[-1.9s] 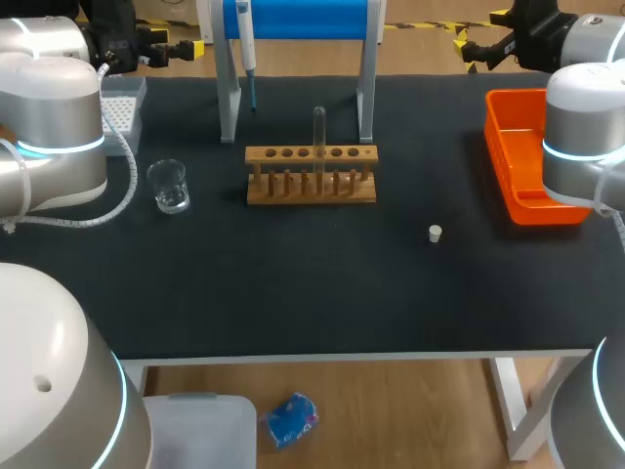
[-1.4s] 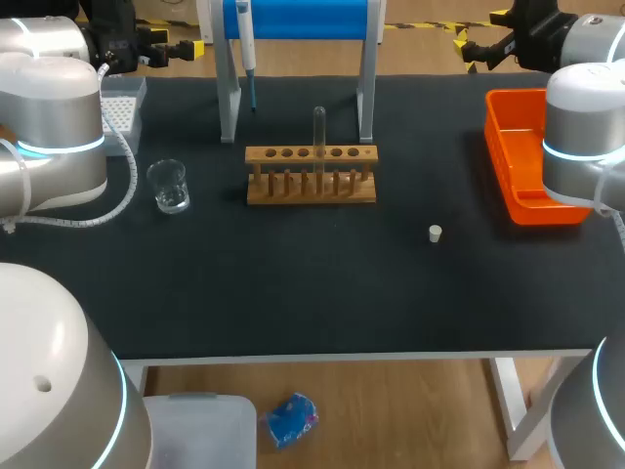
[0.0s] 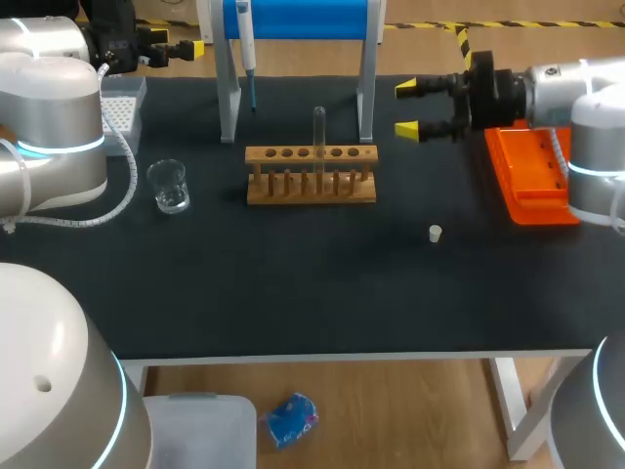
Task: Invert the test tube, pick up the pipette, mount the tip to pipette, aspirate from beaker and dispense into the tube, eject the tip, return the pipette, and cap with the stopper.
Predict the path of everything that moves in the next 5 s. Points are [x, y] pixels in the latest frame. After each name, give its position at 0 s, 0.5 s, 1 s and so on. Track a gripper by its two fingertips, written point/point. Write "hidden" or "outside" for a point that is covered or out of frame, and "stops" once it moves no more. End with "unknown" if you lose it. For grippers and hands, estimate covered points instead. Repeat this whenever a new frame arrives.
robot's left gripper: [168, 34]/[200, 44] [168, 34]/[200, 44] [199, 44]/[226, 64] [204, 84]/[229, 115] [233, 104]/[253, 135] [244, 121]/[264, 153] stops
robot's right gripper: [392, 128]/[391, 95] [369, 157]/[362, 123] [366, 157]/[355, 123] [366, 157]/[355, 123] [366, 157]/[355, 123] [365, 156]/[354, 122] [338, 150]/[326, 119] [321, 152]/[308, 121] [314, 144]/[306, 124] [310, 140]/[307, 134] [309, 131]/[307, 125]

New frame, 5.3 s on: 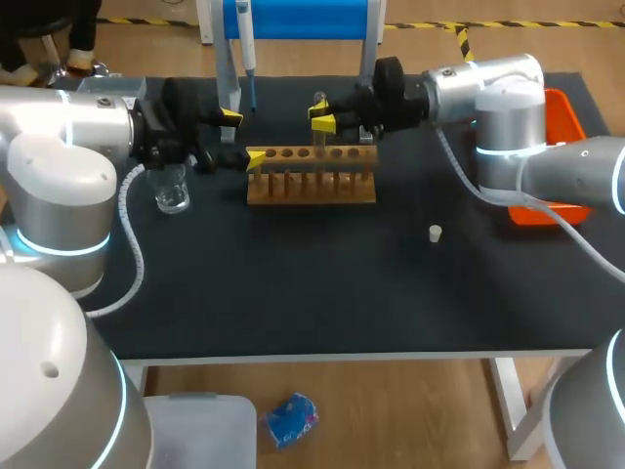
clear glass test tube: [319, 140] [321, 133] [323, 128] [326, 123] [332, 117] [336, 109] [339, 112] [347, 118] stops
robot's left gripper: [243, 121]/[263, 153] [243, 121]/[263, 153] [243, 121]/[263, 153] [243, 121]/[263, 153] [243, 121]/[263, 153] [243, 121]/[263, 153] [243, 121]/[263, 153] [243, 121]/[263, 153] [243, 121]/[263, 153] [243, 121]/[263, 153] [253, 109]/[272, 150]
robot's right gripper: [308, 124]/[306, 117] [309, 116]/[307, 109] [311, 110]/[309, 103] [315, 101]/[313, 94] [320, 94]/[318, 88] [321, 74]/[319, 74] [323, 73]/[321, 79] [330, 92]/[328, 102] [327, 87]/[326, 97] stops

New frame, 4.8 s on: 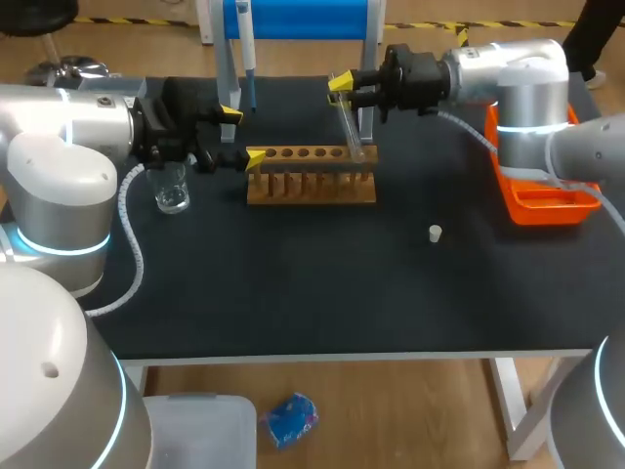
robot's left gripper: [243, 118]/[263, 152] [258, 117]/[275, 166] [264, 117]/[281, 170] [286, 122]/[297, 170] [320, 118]/[319, 163] [324, 117]/[323, 161] [345, 124]/[340, 163] [364, 115]/[357, 153] [368, 115]/[361, 151] [366, 132]/[364, 141] [366, 132]/[364, 140]

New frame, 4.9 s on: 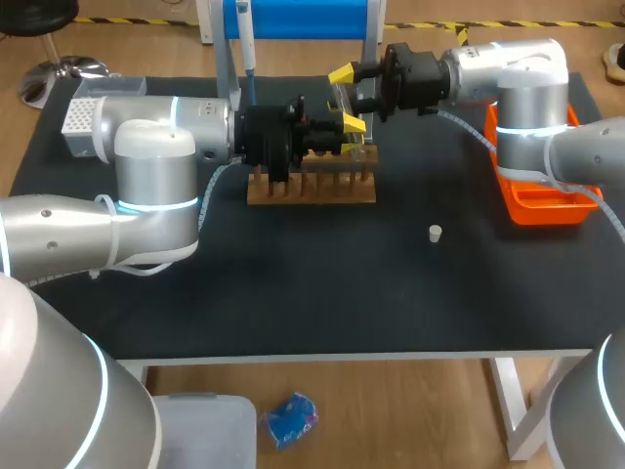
clear glass test tube: [348, 117] [348, 117] [348, 117] [348, 117] [348, 117] [348, 117] [348, 117] [348, 117] [342, 104] [336, 91] [333, 86]
robot's left gripper: [366, 132]/[364, 140] [366, 132]/[364, 140] [366, 132]/[364, 140] [366, 132]/[364, 140] [366, 132]/[364, 140] [366, 132]/[364, 140] [366, 132]/[364, 140] [366, 132]/[364, 140] [355, 100]/[354, 111] [347, 69]/[348, 82] [347, 71]/[347, 84]
robot's right gripper: [326, 82]/[325, 104] [327, 72]/[325, 112] [371, 67]/[368, 92] [376, 101]/[381, 103] [372, 122]/[384, 102] [382, 145]/[387, 109] [386, 150]/[387, 114] [383, 156]/[383, 120] stops

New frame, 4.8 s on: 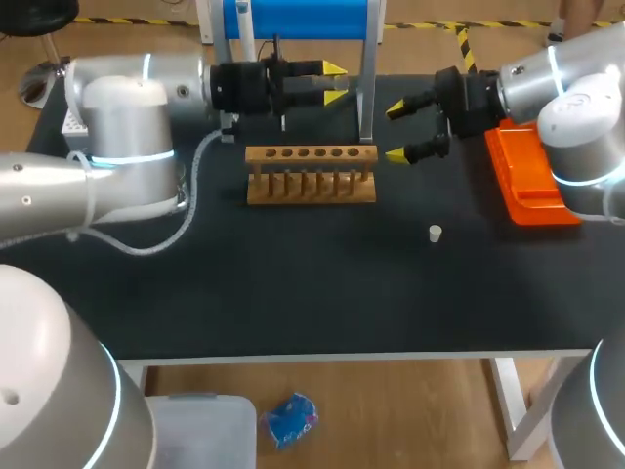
clear glass test tube: [332, 83] [333, 89] [335, 96] [331, 101] [329, 102] [327, 104] [326, 103] [326, 101] [326, 99] [325, 103] [322, 109]
robot's left gripper: [348, 75]/[348, 88] [352, 75]/[351, 87] [352, 74]/[351, 84] [346, 71]/[346, 79] [344, 70]/[345, 77] [342, 70]/[344, 77] [337, 75]/[340, 81] [339, 70]/[342, 76] [339, 65]/[342, 71] [336, 73]/[339, 78] [331, 78]/[334, 84]

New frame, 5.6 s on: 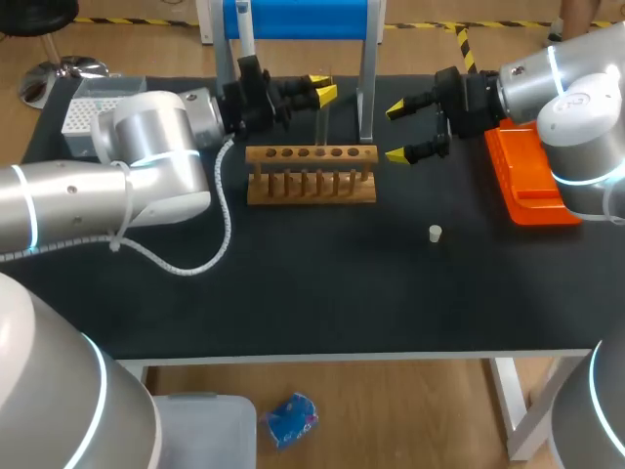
clear glass test tube: [323, 112] [321, 120] [321, 125] [320, 129] [320, 132] [319, 135] [320, 138] [320, 141] stops
robot's left gripper: [332, 81]/[336, 87] [330, 89]/[333, 95] [329, 96]/[332, 102] [328, 104]/[331, 109] [329, 105]/[333, 111] [326, 111]/[330, 117] [328, 113]/[331, 119] [326, 113]/[333, 125] [321, 102]/[336, 129] [274, 81]/[294, 110] [241, 71]/[262, 104]

